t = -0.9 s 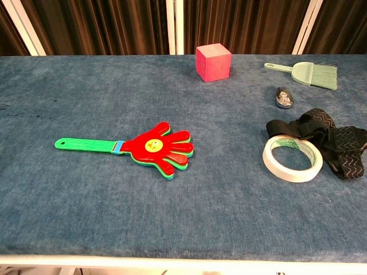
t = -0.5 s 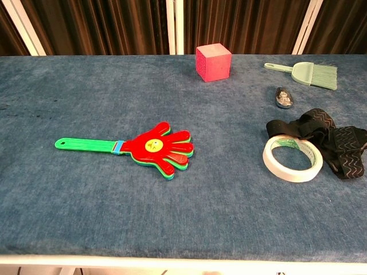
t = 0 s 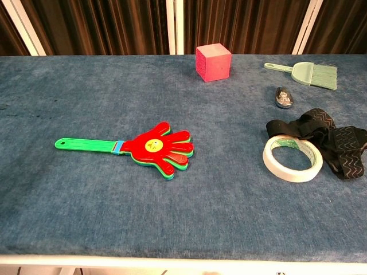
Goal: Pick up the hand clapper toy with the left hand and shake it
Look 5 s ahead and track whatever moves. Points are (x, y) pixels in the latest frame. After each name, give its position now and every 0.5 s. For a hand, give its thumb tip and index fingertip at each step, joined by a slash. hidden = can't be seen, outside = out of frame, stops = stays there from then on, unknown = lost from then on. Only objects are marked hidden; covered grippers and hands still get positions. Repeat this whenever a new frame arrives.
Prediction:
hand clapper toy with green handle: (136, 149) (136, 149) (136, 149) (136, 149) (138, 141) (130, 126) (122, 116) (109, 96) (103, 76) (74, 52) (10, 33)
left robot hand: outside (72, 153)/(95, 93) (106, 156)/(123, 122) (112, 153)/(124, 133) (116, 146)/(124, 131) (108, 131)/(115, 117) (99, 120)/(107, 107) (89, 121)/(107, 84) (85, 102)/(79, 76) (55, 75)/(62, 54) (22, 29)/(30, 16)

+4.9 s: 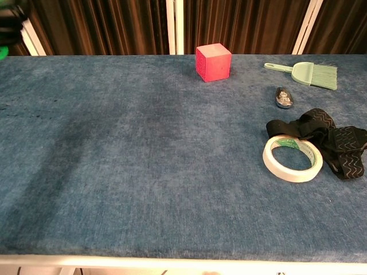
hand clapper toy with green handle: (2, 26) (44, 63) (63, 82) (5, 40) (36, 65) (25, 61) (2, 42) (38, 77) (61, 61) (72, 97) (77, 109)
left robot hand: (17, 20)/(24, 9) (39, 64)/(53, 46) (50, 82)/(65, 62) (21, 17)/(20, 7) (32, 60)/(39, 45) (26, 55)/(34, 41) (18, 26)/(24, 14) (32, 71)/(43, 55) (45, 89)/(52, 73) (79, 100)/(74, 79) outside

